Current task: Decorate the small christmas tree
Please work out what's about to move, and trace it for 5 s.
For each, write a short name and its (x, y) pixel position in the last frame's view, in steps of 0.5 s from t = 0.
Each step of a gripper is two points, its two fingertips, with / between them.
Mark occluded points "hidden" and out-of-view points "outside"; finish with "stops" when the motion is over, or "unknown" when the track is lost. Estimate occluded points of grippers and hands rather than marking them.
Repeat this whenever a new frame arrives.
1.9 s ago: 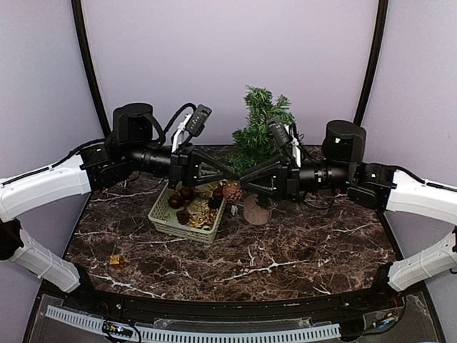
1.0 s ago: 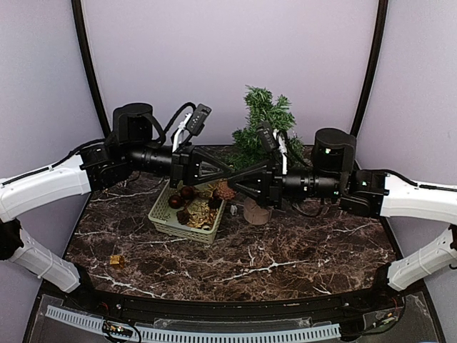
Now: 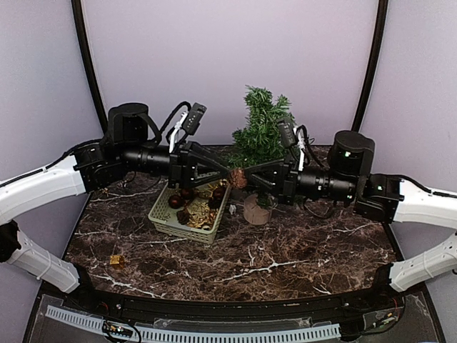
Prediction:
brown pine cone ornament: (239, 178) (259, 168) (256, 157) (250, 157) (245, 160) (246, 168) (244, 178) (244, 182) (244, 181) (245, 179) (248, 178)
left gripper: (228, 173)/(230, 165) (230, 160)/(232, 152) (239, 143)/(240, 139) (245, 142)/(245, 138) (249, 146)/(249, 142) (240, 154)/(240, 150) (238, 157)/(238, 153) (246, 167)/(246, 164) (249, 168)/(249, 164) (250, 166)/(250, 163) (250, 164)/(250, 161)
right gripper: (245, 174)/(245, 171) (264, 163)/(264, 160) (260, 150)/(260, 147) (253, 150)/(253, 147) (249, 152)/(249, 149) (249, 160)/(249, 157) (247, 171)/(247, 168) (247, 174)/(247, 171) (247, 174)/(247, 171) (248, 172)/(248, 169) (251, 171)/(251, 168)

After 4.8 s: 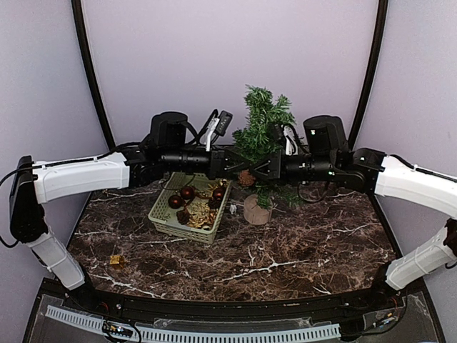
brown pine cone ornament: (246, 178) (250, 177) (253, 180) stops
left gripper: (250, 164)/(250, 161) (250, 164)/(250, 161) (252, 167)/(252, 165) (255, 167)/(255, 164) (256, 169)/(256, 166) (236, 172)/(235, 169) (214, 176)/(212, 172) (195, 186)/(197, 182) (178, 203)/(189, 198) (171, 213)/(187, 209) (173, 213)/(188, 209)
right gripper: (249, 171)/(249, 168) (253, 170)/(253, 167) (257, 174)/(257, 170) (260, 176)/(259, 171) (260, 177)/(259, 172) (267, 170)/(268, 166) (275, 162)/(277, 158) (286, 159)/(289, 156) (299, 160)/(302, 157) (302, 160)/(305, 157) (298, 160)/(302, 157)

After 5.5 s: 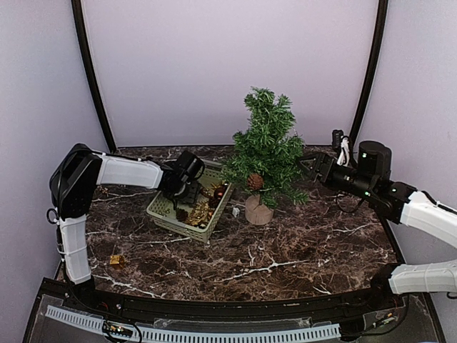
dark red ball ornament: hidden hidden hidden (178, 166) (202, 148) (226, 133) (241, 131) (241, 131) (241, 131) (236, 137) (232, 142)
left gripper: (176, 208)/(192, 205) (179, 195)/(190, 191) (182, 181)/(189, 177) (186, 168)/(187, 163) (209, 151)/(211, 145) (233, 135)/(234, 130) (248, 132)/(249, 128) (248, 132)/(249, 128) (248, 132)/(249, 128) (243, 139)/(244, 134) (239, 144)/(240, 139)
right gripper: (296, 161)/(299, 158) (299, 160)/(303, 157) (303, 158)/(306, 155) (307, 157)/(310, 154) (304, 154)/(307, 149) (299, 150)/(302, 144) (283, 145)/(286, 136) (265, 138)/(268, 130) (256, 135)/(258, 129) (260, 132)/(261, 129) (263, 132)/(265, 129)

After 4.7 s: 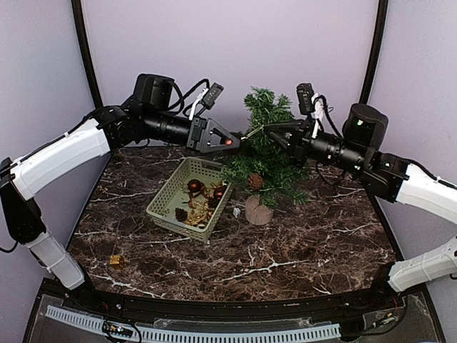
dark red ball ornament: (231, 143) (232, 141) (237, 144) (241, 137) (245, 139) (244, 141) (244, 143) (244, 145) (244, 148) (246, 150) (247, 151)
left gripper: (239, 145)/(240, 140) (239, 143)/(240, 139) (243, 146)/(245, 141) (247, 139)/(248, 135) (251, 140)/(253, 136) (252, 142)/(253, 138) (252, 144)/(253, 140) (251, 147)/(252, 143) (250, 150)/(252, 146) (247, 155)/(251, 150) (242, 160)/(247, 155)
right gripper: (264, 129)/(265, 126) (263, 135)/(264, 132) (266, 135)/(268, 132) (269, 128)/(271, 125) (271, 130)/(273, 127) (272, 133)/(273, 130) (272, 137)/(273, 134) (272, 143)/(273, 139) (272, 149)/(273, 144) (272, 143)/(274, 139) (274, 135)/(277, 130)

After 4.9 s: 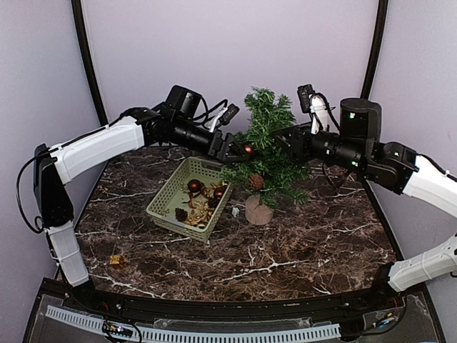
dark red ball ornament: (194, 186) (194, 186) (194, 186) (194, 186) (194, 186) (194, 185) (192, 179) (188, 149) (203, 151) (218, 163) (221, 169)
left gripper: (244, 159)/(251, 154) (223, 162)/(224, 157) (205, 168)/(203, 162) (199, 186)/(204, 179) (194, 185)/(202, 180) (192, 190)/(203, 185) (191, 182)/(199, 177) (196, 150)/(198, 145) (210, 150)/(211, 145) (225, 160)/(227, 155) (227, 166)/(229, 161)
right gripper: (272, 135)/(275, 131) (289, 132)/(291, 128) (305, 132)/(308, 129) (320, 145)/(323, 142) (325, 160)/(329, 157) (325, 160)/(329, 157) (327, 157)/(330, 154) (322, 145)/(325, 141) (296, 144)/(301, 130) (250, 166)/(257, 138) (217, 186)/(228, 152)

